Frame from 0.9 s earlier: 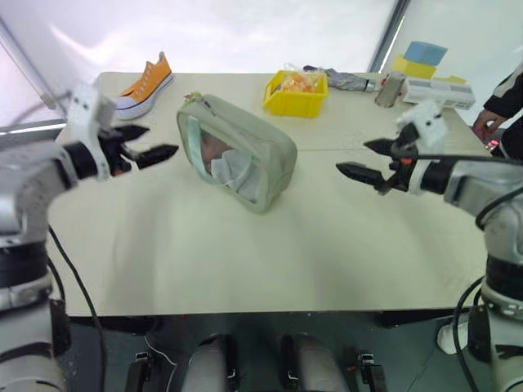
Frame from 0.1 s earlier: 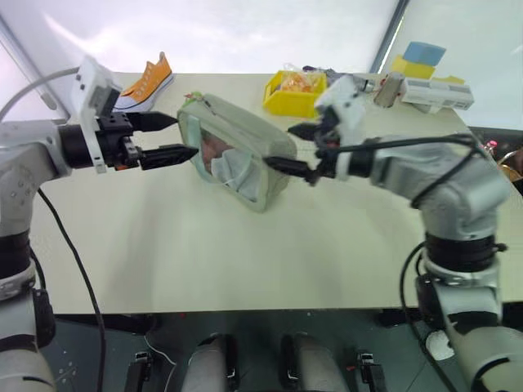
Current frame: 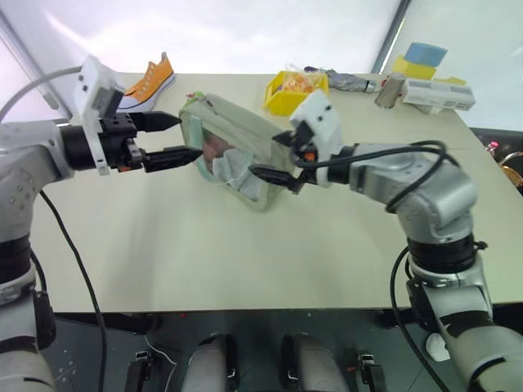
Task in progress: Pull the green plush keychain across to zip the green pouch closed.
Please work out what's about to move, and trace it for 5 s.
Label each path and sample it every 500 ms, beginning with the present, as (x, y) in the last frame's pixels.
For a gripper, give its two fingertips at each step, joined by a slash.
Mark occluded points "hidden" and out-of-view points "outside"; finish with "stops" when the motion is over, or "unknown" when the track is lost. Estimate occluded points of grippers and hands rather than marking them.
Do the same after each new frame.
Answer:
green zip pouch: (237, 153) (237, 151) (268, 162) (272, 162) (269, 161) (265, 174) (266, 174) (261, 176) (259, 174) (255, 172) (251, 173)
green plush keychain: (193, 99) (191, 101) (209, 131) (212, 132) (209, 131) (199, 152) (199, 152) (195, 153) (190, 149) (199, 129) (230, 138)
left gripper: (203, 151)/(183, 121) (203, 161)/(179, 131) (198, 158)/(173, 131) (200, 156)/(175, 130) (199, 154)/(173, 127) (178, 149)/(150, 125) (177, 155)/(150, 135) (195, 154)/(174, 133) (192, 148)/(184, 138) (201, 124)/(199, 118) (226, 140)/(212, 102)
right gripper: (248, 168)/(271, 138) (255, 161)/(261, 154) (316, 158)/(323, 149) (286, 155)/(292, 141) (277, 149)/(282, 141) (274, 166)/(279, 157) (313, 168)/(320, 144) (311, 177)/(318, 168) (306, 174)/(313, 165) (302, 171)/(310, 163) (297, 172)/(305, 163)

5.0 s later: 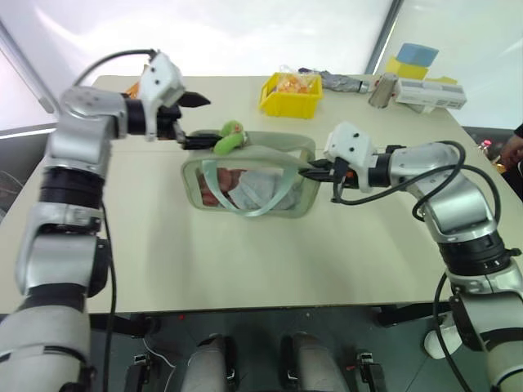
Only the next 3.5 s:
green plush keychain: (230, 138) (233, 134) (234, 133) (234, 132) (261, 120) (302, 100) (341, 131) (331, 167)
left gripper: (226, 140)/(212, 102) (202, 185)/(190, 146) (201, 176)/(191, 152) (200, 168)/(193, 157) (200, 166)/(194, 158) (202, 165)/(195, 157) (205, 166)/(197, 156) (209, 169)/(199, 154)
right gripper: (297, 172)/(305, 163) (293, 170)/(300, 161) (263, 156)/(269, 141) (233, 142)/(239, 121) (258, 130)/(260, 112) (302, 107)/(306, 98) (340, 136)/(345, 128) (328, 175)/(333, 166)

